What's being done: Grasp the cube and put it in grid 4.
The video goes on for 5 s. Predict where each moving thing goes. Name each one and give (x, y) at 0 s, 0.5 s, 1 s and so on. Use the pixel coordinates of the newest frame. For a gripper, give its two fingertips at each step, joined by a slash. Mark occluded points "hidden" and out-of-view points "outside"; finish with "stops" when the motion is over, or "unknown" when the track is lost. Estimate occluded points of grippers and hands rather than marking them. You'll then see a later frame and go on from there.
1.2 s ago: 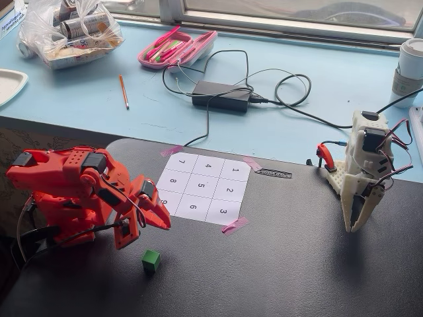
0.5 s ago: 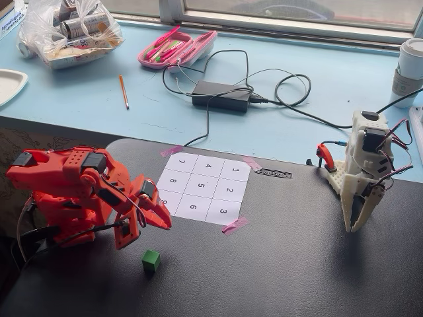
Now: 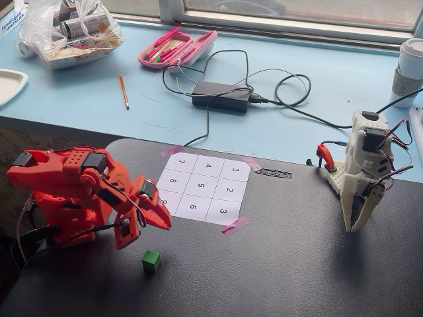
green cube: (151, 261) (151, 261) (151, 261) (151, 261) (151, 261) (151, 262) (150, 262) (148, 261) (150, 258) (171, 232) (199, 191)
left red gripper: (168, 230)/(171, 227) (167, 230)/(170, 227) (165, 231)/(171, 229) (158, 233)/(174, 231) (152, 234)/(171, 237) (142, 245)/(161, 254) (136, 256)/(156, 266) (138, 259)/(157, 265) (142, 257)/(156, 260) (163, 232)/(178, 233) (193, 193)/(206, 189)

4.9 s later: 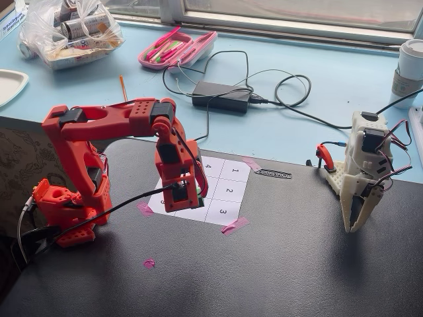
green cube: (196, 198) (211, 160) (216, 151) (213, 150) (208, 158) (206, 161) stops
left red gripper: (190, 200)/(204, 197) (205, 166)/(215, 160) (210, 155)/(220, 148) (207, 154)/(217, 147) (203, 162)/(213, 155) (195, 172)/(206, 164) (185, 182)/(198, 174) (175, 192)/(190, 183) (163, 209)/(175, 202) (152, 231)/(156, 228) (151, 234)/(154, 232)

